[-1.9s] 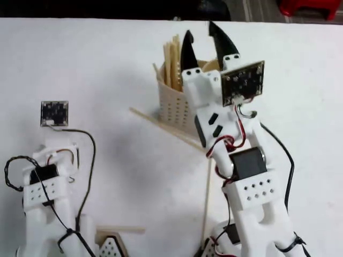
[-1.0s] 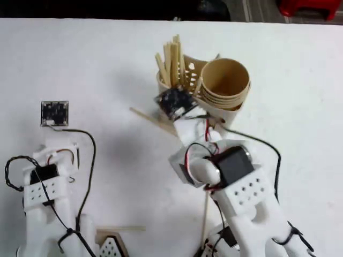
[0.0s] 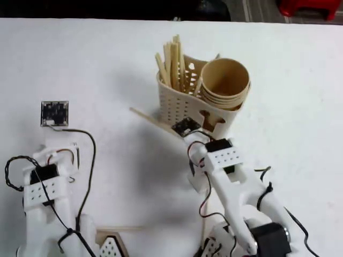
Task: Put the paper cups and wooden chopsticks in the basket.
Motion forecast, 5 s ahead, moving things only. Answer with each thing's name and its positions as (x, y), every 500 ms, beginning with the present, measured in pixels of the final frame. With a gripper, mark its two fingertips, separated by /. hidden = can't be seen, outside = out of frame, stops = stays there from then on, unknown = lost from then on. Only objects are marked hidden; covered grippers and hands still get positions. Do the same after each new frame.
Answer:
wooden chopstick: (206, 201) (206, 201) (200, 200) (194, 200) (192, 200) (187, 185) (176, 146) (161, 81) (173, 50) (182, 64) (182, 82)
wooden chopstick: (168, 130) (168, 130) (162, 128) (155, 127) (153, 127) (149, 130) stops
right gripper: (198, 186)/(214, 179) (201, 187)/(214, 182) (196, 188)/(204, 185) (190, 187)/(195, 185) (188, 184)/(193, 182) (181, 172)/(185, 170) (171, 140)/(176, 138) (157, 81)/(163, 79) (171, 41)/(177, 39) (177, 37)/(191, 36) (160, 97)/(177, 90)

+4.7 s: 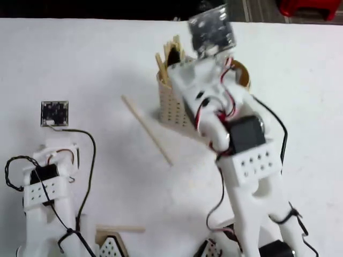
wooden chopstick: (147, 131) (147, 131) hidden hidden hidden (148, 134) (153, 109) (158, 85) (162, 60) (174, 39) (181, 41)
right gripper: (174, 47)/(193, 46) (149, 141)/(163, 130) (140, 139)/(154, 127) (139, 132)/(150, 123) (141, 127)/(146, 124) (135, 116)/(140, 112) (143, 96)/(148, 93) (151, 76)/(157, 74) (159, 57)/(165, 55) (171, 21)/(178, 20) (180, 22)/(186, 21)

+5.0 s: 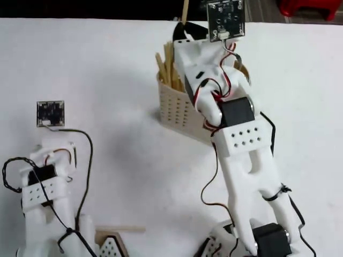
wooden chopstick: (181, 41) (187, 83) (187, 82) (186, 82) (186, 82) (186, 82) (186, 82) (186, 82) (186, 82) (186, 82) (184, 81)
wooden chopstick: (99, 229) (99, 229) (99, 229) (99, 229) (99, 229) (99, 229) hidden hidden hidden (86, 202) (76, 163)
left gripper: (59, 161)/(64, 161) (59, 161)/(64, 161) (59, 159)/(63, 159) (72, 160)/(76, 163) (108, 184)/(110, 194) (128, 205)/(129, 220) (128, 218)/(129, 232) (132, 221)/(133, 228) (135, 211)/(136, 216) (133, 180)/(135, 184) (123, 112)/(127, 115)
right gripper: (180, 22)/(186, 21) (183, 58)/(189, 57) (184, 117)/(189, 116) (207, 126)/(212, 126) (236, 119)/(240, 119) (248, 116)/(251, 116) stops

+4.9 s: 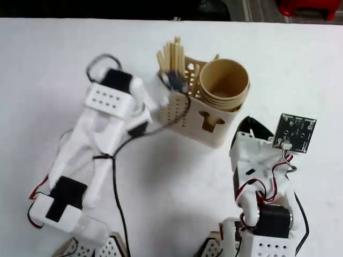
wooden chopstick: (76, 163) hidden hidden (147, 29) (161, 58) (165, 78) (167, 88) stops
left gripper: (124, 123)/(128, 126) (119, 68)/(123, 70) (113, 12)/(118, 14) (135, 3)/(140, 4) (155, 3)/(165, 4) (145, 18)/(165, 27) (102, 20)/(115, 25) (78, 48)/(82, 49) (79, 80)/(83, 80) (83, 102)/(87, 102) (88, 119)/(92, 119)
right gripper: (247, 117)/(250, 117) (247, 117)/(250, 117) (247, 117)/(250, 117) (247, 117)/(250, 117) (247, 117)/(250, 117) (247, 117)/(250, 117) (240, 118)/(244, 118) (235, 120)/(239, 120) (229, 121)/(233, 121) (223, 123)/(227, 122) (218, 124)/(221, 124)

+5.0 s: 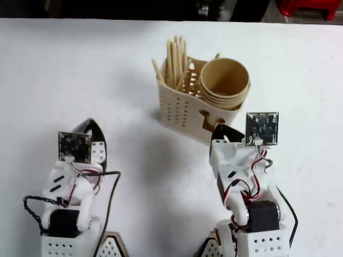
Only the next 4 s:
left gripper: (88, 119)/(92, 119) (92, 124)/(95, 124) (92, 142)/(96, 142) (93, 159)/(97, 160) (93, 177)/(98, 177) stops
right gripper: (218, 124)/(221, 124) (221, 126)/(225, 125) (213, 142)/(217, 141) (206, 157)/(210, 156) (198, 173)/(203, 171) (199, 178)/(203, 176) stops

